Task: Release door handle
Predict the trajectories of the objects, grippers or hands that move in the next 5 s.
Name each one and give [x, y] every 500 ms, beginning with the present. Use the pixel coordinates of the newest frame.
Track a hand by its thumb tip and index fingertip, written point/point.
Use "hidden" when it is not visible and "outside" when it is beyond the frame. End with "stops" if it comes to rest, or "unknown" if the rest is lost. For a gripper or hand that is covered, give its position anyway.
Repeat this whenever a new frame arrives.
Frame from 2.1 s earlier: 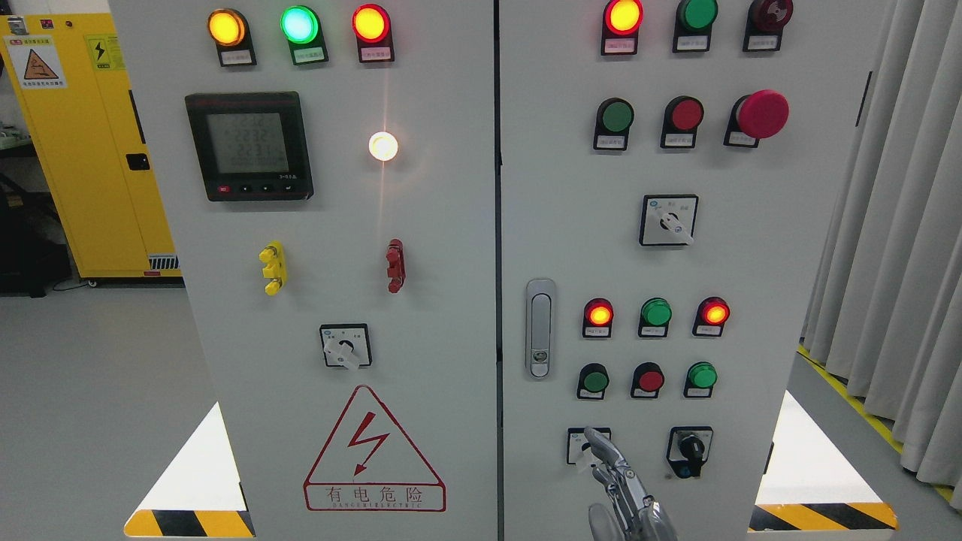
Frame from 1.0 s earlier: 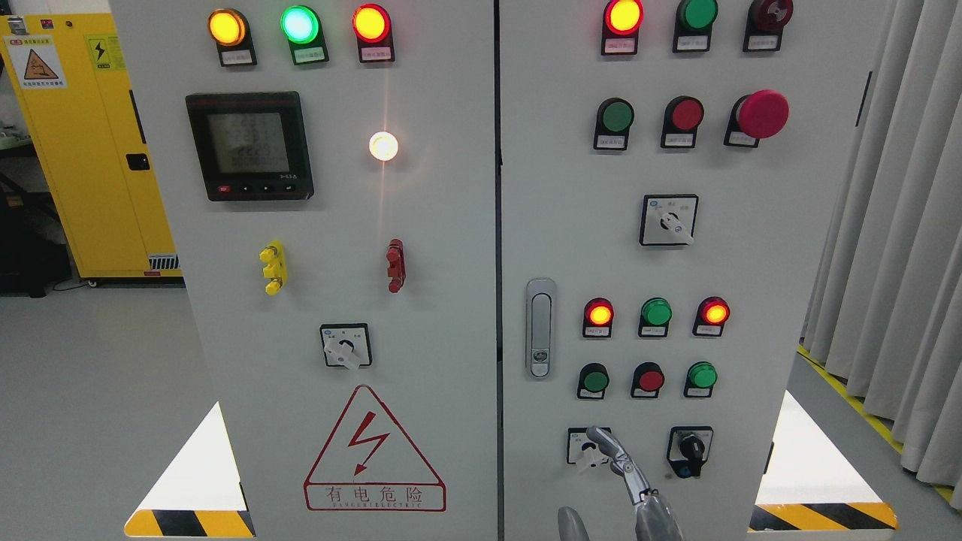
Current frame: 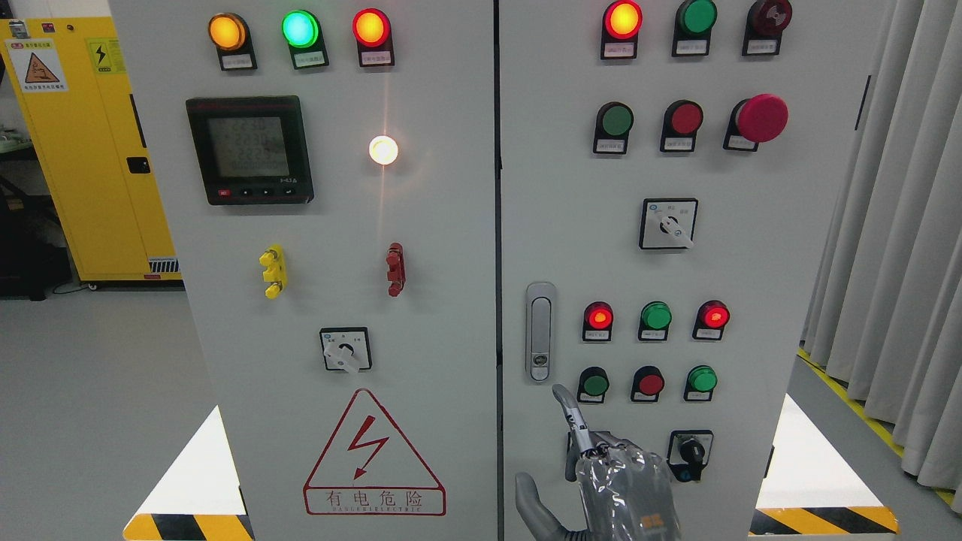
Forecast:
five-fingered robot hand: [523, 476]/[556, 388] [515, 458]/[544, 371] [513, 449]/[539, 362] [511, 446]/[539, 361] [512, 441]/[540, 361] [512, 440]/[540, 361] [511, 441]/[540, 361] stops

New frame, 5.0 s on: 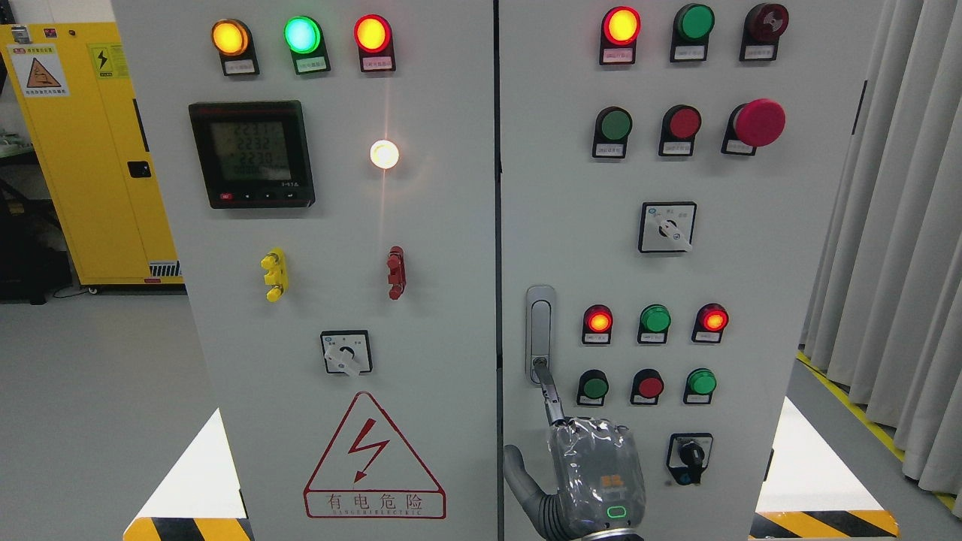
five-fingered robot hand: [510, 448]/[540, 362] [511, 449]/[540, 362] [511, 451]/[540, 364] [511, 453]/[540, 366] [511, 454]/[539, 367] [510, 455]/[538, 369] [511, 454]/[540, 370] [522, 450]/[543, 382] [531, 447]/[546, 415] [520, 441]/[556, 441] [511, 420]/[568, 448]

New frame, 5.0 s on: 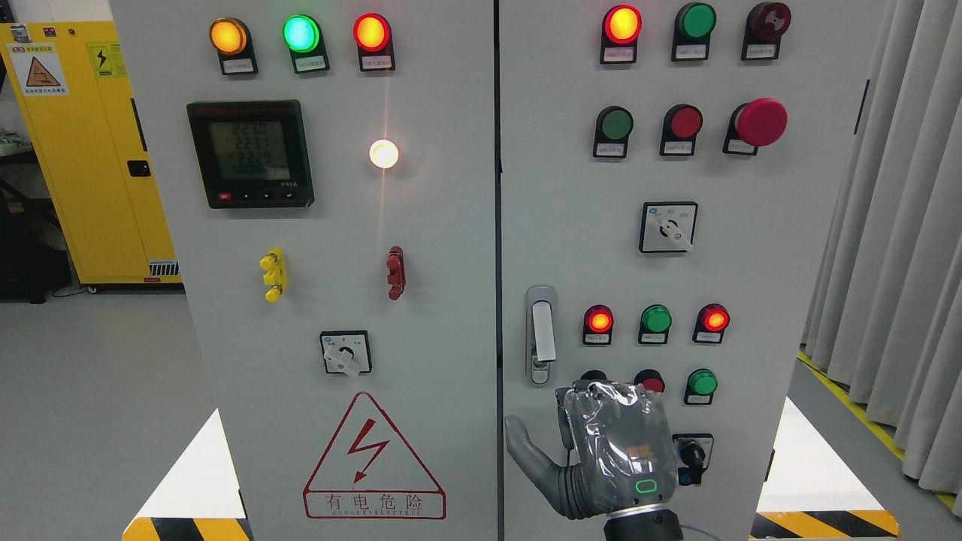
five-fingered robot hand: [511, 419]/[568, 448] [513, 402]/[569, 427] [516, 385]/[570, 406] [516, 371]/[571, 397] [519, 365]/[571, 391] [520, 358]/[571, 385] [521, 354]/[571, 381] [525, 351]/[572, 380] [530, 350]/[575, 380] stops

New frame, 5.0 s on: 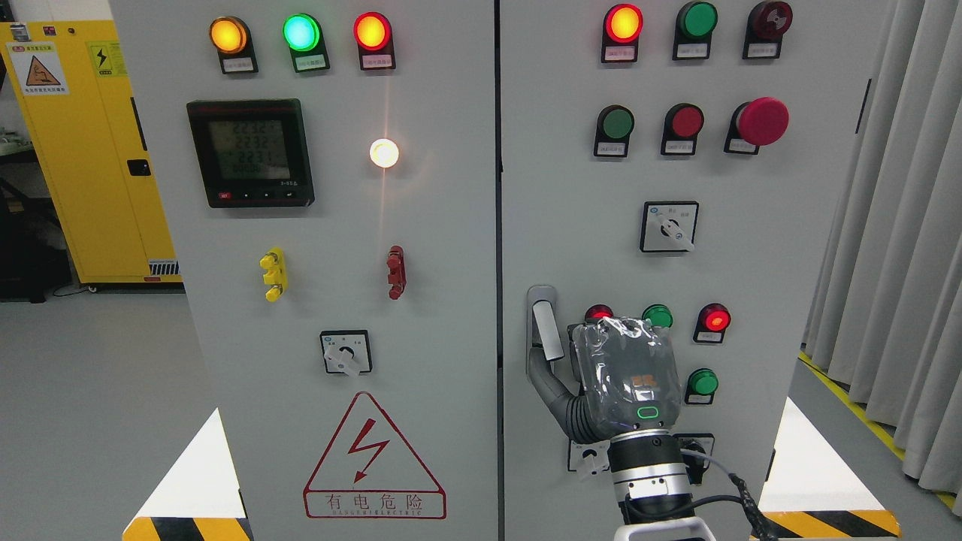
five-fingered robot hand: [535, 349]/[577, 379] [538, 347]/[580, 377] [546, 346]/[585, 376] [548, 344]/[586, 375] [550, 343]/[587, 375] [554, 342]/[589, 374] [559, 341]/[592, 372] [563, 339]/[594, 371] stops

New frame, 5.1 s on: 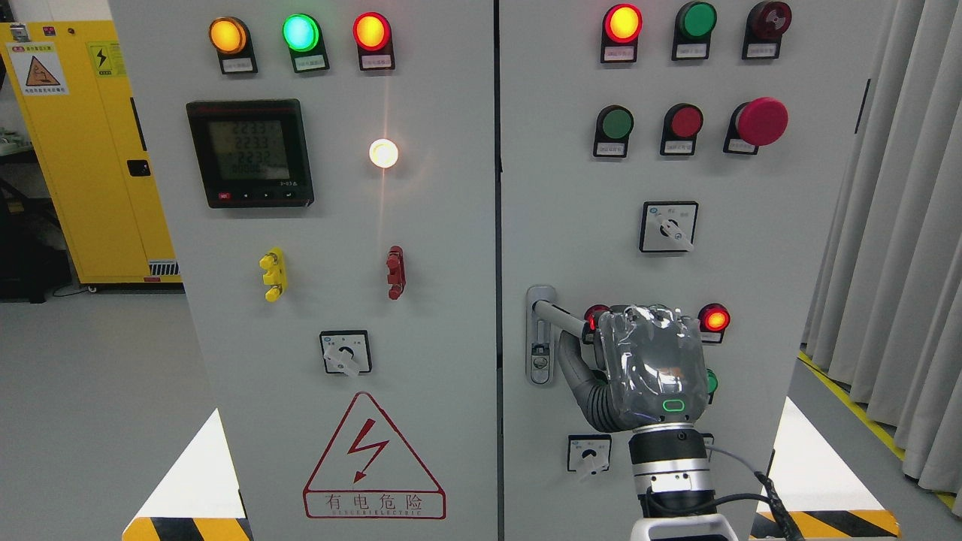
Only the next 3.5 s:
five-fingered robot hand: [567, 334]/[600, 367] [569, 332]/[604, 365] [570, 331]/[606, 364] [570, 331]/[606, 365] [575, 339]/[611, 374] [585, 359]/[624, 392] [613, 386]/[637, 383] [628, 407]/[646, 339]

